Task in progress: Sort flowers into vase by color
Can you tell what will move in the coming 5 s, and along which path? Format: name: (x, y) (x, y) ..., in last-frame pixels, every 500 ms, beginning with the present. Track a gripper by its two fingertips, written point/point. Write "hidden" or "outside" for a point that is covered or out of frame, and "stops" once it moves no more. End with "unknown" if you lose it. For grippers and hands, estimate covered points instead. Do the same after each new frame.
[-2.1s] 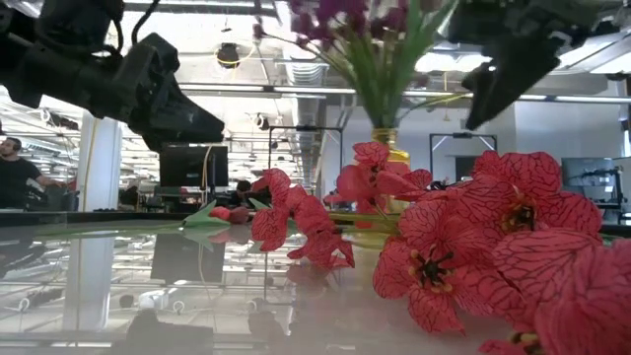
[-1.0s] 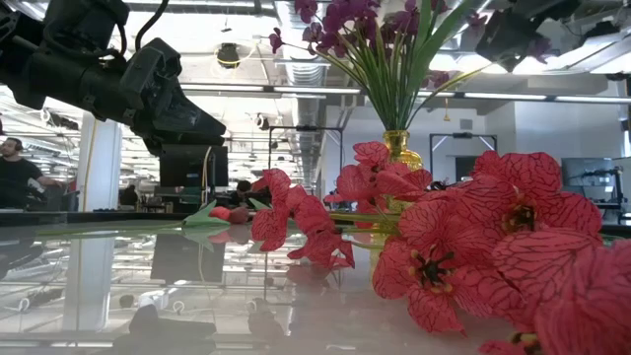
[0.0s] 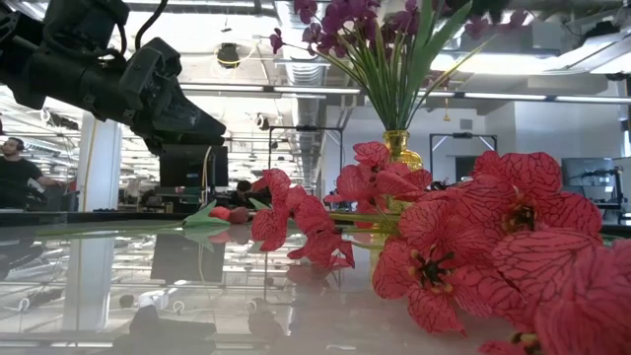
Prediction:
dark purple tulip: (291, 215) (291, 215) (291, 215) (291, 215) (291, 215) (288, 200) (283, 176) (278, 151) hidden hidden hidden
robot's left gripper: (224, 141)/(225, 132) (222, 145)/(223, 136) (219, 152)/(219, 145) (217, 156)/(216, 149) (217, 160)/(217, 154) (219, 161)/(218, 155) (217, 164)/(216, 158) (215, 167)/(214, 162) (214, 169)/(213, 164) (216, 166)/(215, 161) (235, 73)/(223, 56)
robot's right gripper: (427, 10)/(433, 21) (355, 103)/(364, 112) (310, 189)/(320, 195) (308, 222)/(317, 221) (302, 199)/(311, 199) (320, 219)/(329, 216) (343, 245)/(350, 242) (333, 217)/(333, 217) (315, 81)/(315, 81) outside outside

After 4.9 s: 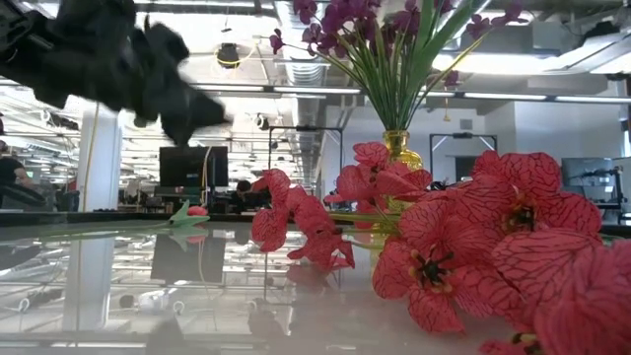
dark purple tulip: hidden hidden hidden hidden hidden hidden (380, 8) (383, 19) (387, 30) (389, 43) (390, 57)
robot's left gripper: (231, 122)/(225, 109) outside outside outside outside outside outside outside outside (398, 19)/(398, 19) (398, 54)/(398, 54)

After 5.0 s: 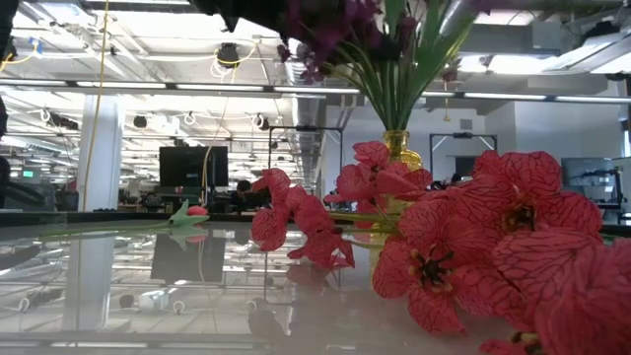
dark purple tulip: (390, 57) (389, 66) (383, 77) stops
red orchid bunch: (458, 235) (458, 235) (458, 235) (458, 235) (458, 235) (457, 235) (457, 235) hidden hidden hidden (428, 50)
robot's left gripper: (398, 54)/(398, 54) (390, 47)/(393, 41) (362, 21)/(364, 13) (294, 25)/(289, 17) (254, 9)/outside (232, 47)/(223, 36) (232, 63)/(220, 50) (222, 57)/(210, 50) (214, 86)/(205, 79) (215, 86)/(206, 79) (213, 92)/(206, 83)
robot's right gripper: outside outside outside outside outside outside/(623, 57) outside outside outside outside (426, 89)/(426, 89)

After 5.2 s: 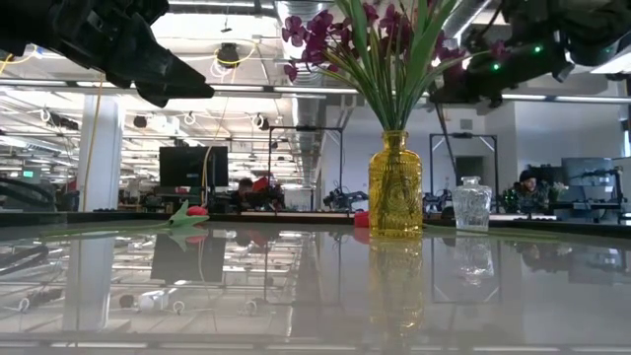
red orchid bunch: (426, 64) (440, 71) (442, 89) (444, 106) (439, 118) (438, 123) stops
robot's left gripper: (213, 93)/(206, 83) (214, 94)/(207, 86) (212, 97)/(205, 90) (212, 99)/(205, 91) (206, 109)/(198, 102) (201, 117)/(193, 111) (170, 155)/(157, 150) (126, 188)/(106, 184) (113, 199)/(90, 198) stops
robot's right gripper: (429, 100)/(429, 100) (442, 99)/(442, 100) (451, 115)/(452, 116) (449, 137)/(456, 138) (465, 136)/(475, 136) outside/(434, 8) outside outside outside outside outside

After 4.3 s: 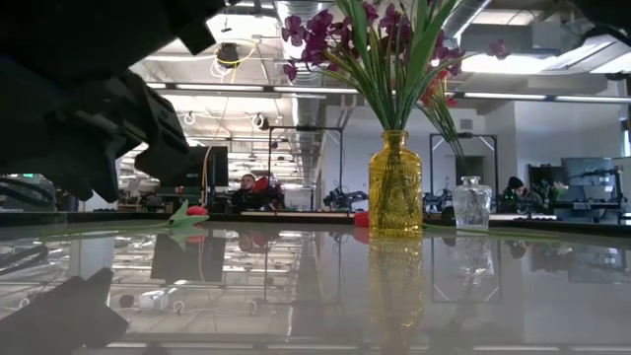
red flower bunch: hidden hidden hidden (74, 225) (184, 247) (173, 247) (177, 248) hidden hidden hidden (492, 35)
robot's left gripper: (112, 200)/(90, 199) (114, 199)/(91, 197) (129, 187)/(109, 183) (153, 167)/(137, 161) (159, 161)/(143, 154) (154, 166)/(138, 160) (155, 166)/(138, 161) (160, 165)/(144, 161) (164, 161)/(149, 157) (165, 160)/(149, 157) (182, 144)/(170, 141)
robot's right gripper: outside outside (117, 305)/(121, 302) (430, 171)/(424, 168) (276, 131)/(292, 152) (195, 250)/(236, 247) (250, 256)/(251, 256) outside outside outside (487, 44)/(487, 44)

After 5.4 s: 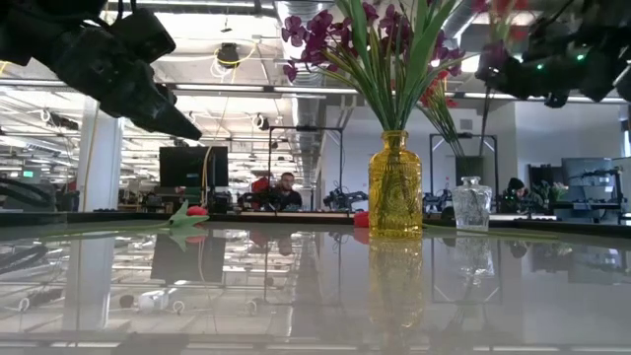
purple flower bunch: (384, 85) (384, 85) (384, 85) (384, 85) (384, 85) (382, 85) (375, 83) (373, 79) (373, 72) stops
yellow glass vase: (395, 186) (395, 186) (395, 186) (395, 186) (395, 186) (395, 186) (395, 186) (390, 187) (382, 188) stops
red flower bunch: (495, 61) (479, 79) (472, 96) (478, 116) (482, 120) (486, 123) stops
red tulip: (434, 227) (434, 227) (434, 227) (434, 227) (434, 227) (434, 227) (434, 227) (434, 226) (436, 225) (446, 151) (461, 91)
robot's left gripper: (199, 136)/(192, 131) (206, 139)/(202, 134) stops
robot's right gripper: (485, 84)/(486, 84) (473, 99)/(473, 99) (465, 112)/(465, 112) (465, 110)/(480, 111) (464, 109)/(486, 104) (468, 108)/(481, 118) (468, 179)/(481, 181) (430, 222)/(444, 219) (434, 234)/(440, 233) (456, 169)/(456, 169) (463, 75)/(463, 75)

